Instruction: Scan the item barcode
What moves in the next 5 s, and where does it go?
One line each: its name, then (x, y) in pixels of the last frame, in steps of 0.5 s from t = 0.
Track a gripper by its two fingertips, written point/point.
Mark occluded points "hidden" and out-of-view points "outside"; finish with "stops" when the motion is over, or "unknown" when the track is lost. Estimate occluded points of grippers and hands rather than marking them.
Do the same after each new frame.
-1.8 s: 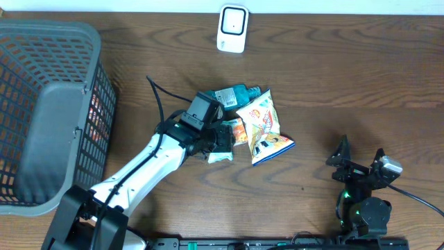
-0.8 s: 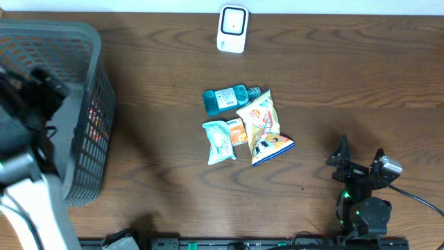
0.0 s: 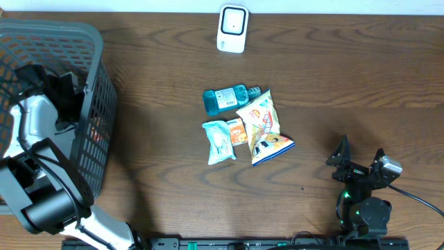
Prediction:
red candy bar: (95, 119) (88, 116) (46, 103) (117, 101) (251, 108) (311, 111) (301, 126) stops
robot's left gripper: (77, 116)/(106, 106) (84, 120)/(97, 117) (53, 115)/(55, 114) (100, 78)/(101, 78) (253, 115)/(254, 116) (313, 115)/(314, 115) (294, 115)/(319, 115) (272, 102)/(302, 107) (234, 36)/(280, 53) (177, 23)/(213, 49) (168, 63)/(206, 97)

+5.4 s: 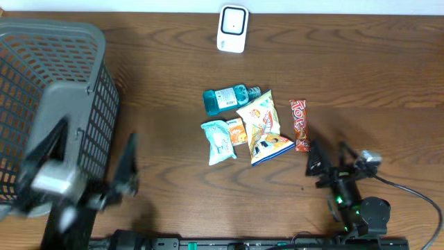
robot's left gripper: (70, 119)/(131, 132) (92, 169)/(147, 198) (97, 198)/(150, 233) (33, 198)/(97, 211) (19, 198)/(81, 201) stops
robot's right gripper: (312, 143)/(338, 142) (289, 166)/(299, 153) (282, 166)/(297, 161) (291, 128)/(325, 134) (293, 134)/(323, 140) (287, 132)/(307, 158) (295, 131)/(306, 158) (303, 143)/(306, 151) (303, 157)/(303, 157) (316, 126)/(331, 152) (286, 125)/(314, 127)

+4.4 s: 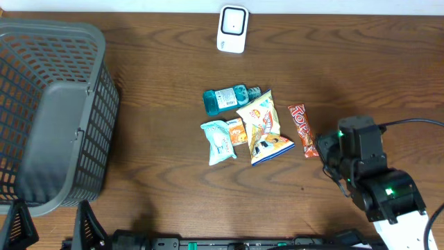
red candy bar: (304, 131) (304, 131) (304, 131) (305, 131) (292, 153) (279, 141) (270, 135) (269, 136) (287, 148) (309, 163) (312, 165)
robot's right gripper: (319, 133)/(324, 143) (288, 119)/(320, 127) (290, 128)/(316, 121) (299, 129)/(308, 126) (289, 149)/(289, 149) (268, 132)/(268, 132) (267, 136)/(267, 136) (272, 128)/(272, 128) (262, 148)/(285, 133) (269, 148)/(296, 133) (286, 169)/(317, 157)

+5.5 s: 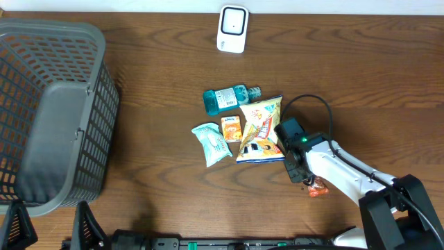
red candy bar: (310, 169) (274, 175) (268, 179) (270, 180) (267, 178) (230, 165) (203, 156) (204, 157) (207, 139) (219, 127) (226, 124)
yellow snack bag: (260, 132) (257, 133) (256, 133) (256, 133) (255, 131) (246, 129) (239, 128) stops
light blue wipes packet: (212, 144) (210, 144) (210, 144) (210, 144) (210, 144) (205, 145) (202, 146) stops
small orange packet: (232, 129) (228, 125) (226, 124) (226, 124) (225, 123) (216, 115) (210, 108) stops
robot's left gripper: (18, 199)/(80, 200) (18, 199)/(80, 200) (20, 198)/(81, 199) (20, 198)/(81, 199) (20, 198)/(81, 199) (18, 199)/(80, 200) (21, 197)/(82, 199) (26, 193)/(86, 194) (34, 186)/(92, 186) (58, 173)/(110, 172) (71, 172)/(120, 170)
robot's right gripper: (307, 170)/(310, 169) (272, 175)/(272, 175) (246, 180)/(255, 180) (257, 172)/(279, 177) (265, 175)/(265, 175) (207, 166)/(207, 166) (202, 165)/(202, 165) (204, 168)/(204, 168) (203, 147)/(203, 147) (220, 122)/(220, 122) (218, 126)/(218, 126)

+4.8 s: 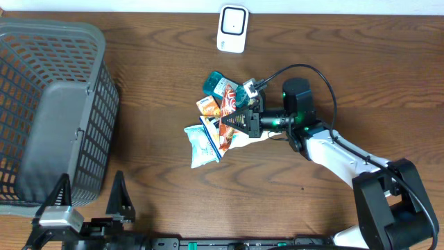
red candy bar: (227, 119) (229, 127) (247, 122) (256, 106) (236, 69) (227, 48) (264, 46) (358, 57) (420, 107) hidden hidden
robot's right gripper: (223, 120)/(223, 120) (224, 132)/(224, 132) (242, 125)/(242, 125) (254, 106)/(254, 106) (228, 66)/(228, 66) (229, 47)/(229, 47) (250, 51)/(250, 51) (377, 48)/(377, 48) outside (423, 116)/outside (389, 67)/(424, 89)

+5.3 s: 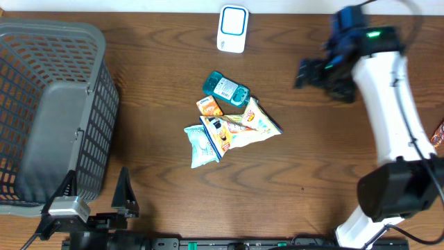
yellow snack bag: (239, 130) (236, 129) (233, 131) (231, 134) (230, 134) (230, 134) (229, 133) (216, 124) (214, 123) (217, 126) (220, 129)
teal mouthwash bottle: (228, 90) (228, 90) (228, 90) (228, 90) (228, 90) (228, 90) (228, 89) (218, 77) (214, 73) stops
light blue wipes packet: (202, 146) (201, 146) (199, 147) (198, 148) (197, 148) (197, 149) (196, 149) (190, 149) stops
small orange packet: (210, 108) (208, 108) (207, 108) (207, 108) (207, 108) (207, 108) (207, 107) (198, 101) (195, 99) stops
robot's right gripper: (299, 83)/(334, 95) (233, 112)/(256, 136) (225, 118)/(241, 140) (233, 130)/(238, 135) (226, 117)/(243, 133) (222, 122)/(239, 134) (228, 126)/(238, 134) (224, 124)/(224, 124) (219, 119)/(219, 119) (223, 122)/(223, 122) (225, 131)/(225, 131)

